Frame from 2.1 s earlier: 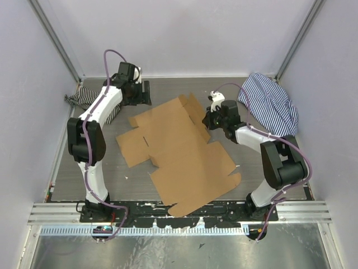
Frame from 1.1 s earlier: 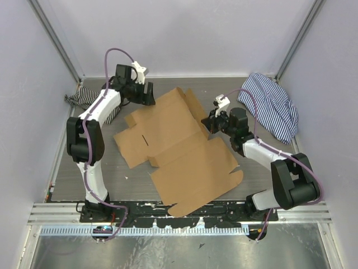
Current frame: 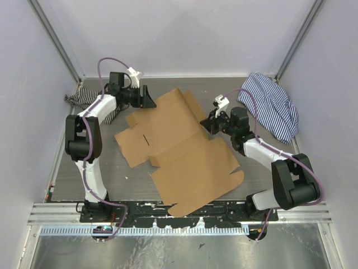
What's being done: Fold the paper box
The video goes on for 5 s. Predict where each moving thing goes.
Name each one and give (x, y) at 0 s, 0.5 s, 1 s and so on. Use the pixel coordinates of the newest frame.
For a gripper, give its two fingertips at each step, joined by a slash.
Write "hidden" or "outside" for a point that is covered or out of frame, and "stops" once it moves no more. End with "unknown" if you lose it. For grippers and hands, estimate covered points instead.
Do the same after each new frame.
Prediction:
brown cardboard box: (180, 151) (186, 150) (189, 146) (186, 144) (185, 146) (187, 149) (189, 151) (190, 152) stops
robot's left gripper: (149, 105)/(156, 105) (158, 110)/(158, 110) (158, 116)/(158, 116) (161, 109)/(161, 109) (166, 122)/(166, 122) (169, 121)/(169, 121) (172, 125)/(172, 125) (173, 123)/(173, 123) (172, 126)/(172, 126) (173, 129)/(173, 129) (173, 131)/(173, 131)
robot's right gripper: (201, 122)/(201, 122) (203, 122)/(204, 122) (202, 119)/(208, 116) (221, 100)/(229, 100) (223, 93)/(228, 93) (207, 96)/(210, 97) (207, 108)/(209, 108) (208, 116)/(212, 116) (206, 121)/(210, 119) (198, 123)/(202, 118) (189, 122)/(192, 118)

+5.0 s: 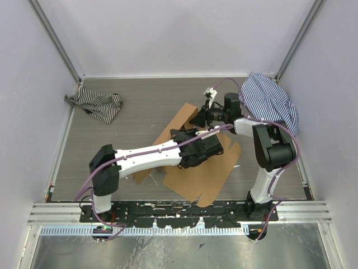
brown cardboard box: (189, 154) (182, 152) (181, 150) (190, 151) (193, 151) (193, 155) (193, 157) (193, 157) (193, 157) (191, 158) (190, 159)
robot's left gripper: (173, 130)/(173, 130) (169, 127)/(173, 134) (147, 129)/(160, 132) (113, 133)/(128, 129) (110, 122)/(122, 116) (121, 129)/(130, 125) (124, 124)/(132, 122) (129, 128)/(136, 128) (127, 130)/(134, 129) (114, 129)/(122, 126) (127, 125)/(133, 125)
robot's right gripper: (189, 122)/(192, 118) (189, 117)/(189, 117) (198, 117)/(198, 117) (214, 120)/(215, 120) (219, 125)/(220, 125) (223, 126)/(224, 126) (222, 128)/(223, 128) (224, 127)/(224, 127) (222, 127)/(223, 127) stops

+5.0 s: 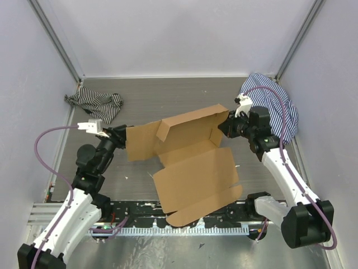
brown cardboard box: (190, 159) (195, 157) (195, 158) (192, 160) (186, 163) (181, 165) (180, 166) (179, 165) (177, 168) (177, 166) (176, 162)
robot's left gripper: (127, 125)/(133, 126) (140, 135)/(145, 136) (158, 147)/(163, 149) (156, 146)/(164, 148) (156, 147)/(164, 148) (150, 143)/(156, 143) (153, 144)/(153, 144) (150, 144)/(150, 144) (134, 152)/(146, 147) (129, 153)/(146, 151) (137, 151)/(155, 150)
robot's right gripper: (220, 126)/(220, 126) (221, 126)/(222, 126) (219, 129)/(219, 129) (219, 134)/(220, 134) (215, 140)/(216, 140) (212, 142)/(213, 142) (212, 143)/(213, 143) (209, 142)/(210, 142) (206, 142)/(207, 142) stops

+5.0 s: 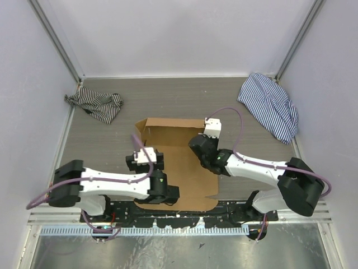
brown cardboard box: (176, 162) (176, 158) (176, 155) (179, 152) (181, 152) (181, 152) (182, 153) (181, 153) (181, 156) (182, 158) (181, 161)
robot's left gripper: (137, 150)/(155, 149) (124, 146)/(142, 145) (134, 91)/(152, 90) (125, 121)/(139, 119) (121, 124)/(134, 121) (118, 142)/(132, 140) (134, 135)/(145, 135) (145, 133)/(153, 134) (147, 132)/(157, 134) (152, 135)/(162, 137) (151, 138)/(160, 139)
robot's right gripper: (207, 139)/(208, 139) (207, 136)/(208, 136) (206, 132)/(207, 132) (205, 125)/(206, 125) (205, 125)/(205, 124) (206, 124)/(207, 124) (208, 125)/(209, 125) (208, 127)/(209, 126) (208, 129)/(209, 129) (209, 131)/(210, 131) (208, 136)/(209, 136)

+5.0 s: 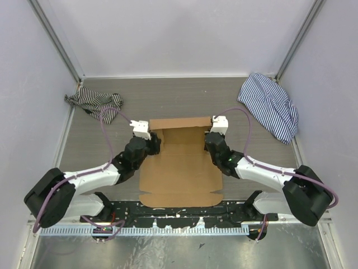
brown cardboard box: (181, 161) (180, 161) (179, 162) (178, 162) (177, 163) (177, 162) (177, 157) (177, 151) stops
robot's left gripper: (151, 138)/(160, 139) (152, 139)/(152, 139) (150, 140)/(150, 140) (144, 143)/(147, 142) (135, 146)/(146, 143) (138, 147)/(149, 144) (137, 151)/(148, 149) (130, 147)/(141, 144) (126, 148)/(138, 145) (128, 151)/(139, 148) (125, 154)/(137, 152)
robot's right gripper: (208, 136)/(209, 136) (209, 137)/(210, 137) (208, 137)/(209, 137) (205, 136)/(206, 137) (202, 138)/(210, 139) (200, 134)/(207, 135) (200, 125)/(205, 125) (195, 115)/(205, 115) (195, 104)/(203, 102) (184, 100)/(190, 93) (174, 112)/(178, 103)

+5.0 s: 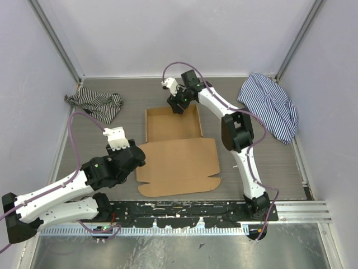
brown cardboard box: (177, 151) (171, 149) (166, 142) (170, 139) (176, 129) (187, 127) (198, 135) (200, 136) (198, 136) (196, 136) (183, 142)
robot's left gripper: (125, 154)/(137, 151) (124, 155)/(136, 152) (124, 156)/(135, 153) (128, 156)/(138, 154) (133, 155)/(143, 153) (134, 156)/(145, 154) (137, 159)/(148, 158) (150, 157)/(162, 156) (151, 157)/(163, 156) (134, 154)/(145, 150) (134, 144)/(144, 140)
robot's right gripper: (174, 112)/(179, 103) (176, 111)/(178, 107) (187, 112)/(187, 112) (215, 134)/(215, 134) (212, 156)/(212, 157) (201, 151)/(213, 164) (224, 112)/(237, 116) (224, 137)/(233, 138) (228, 138)/(236, 138) (226, 147)/(226, 147) (212, 153)/(213, 153)

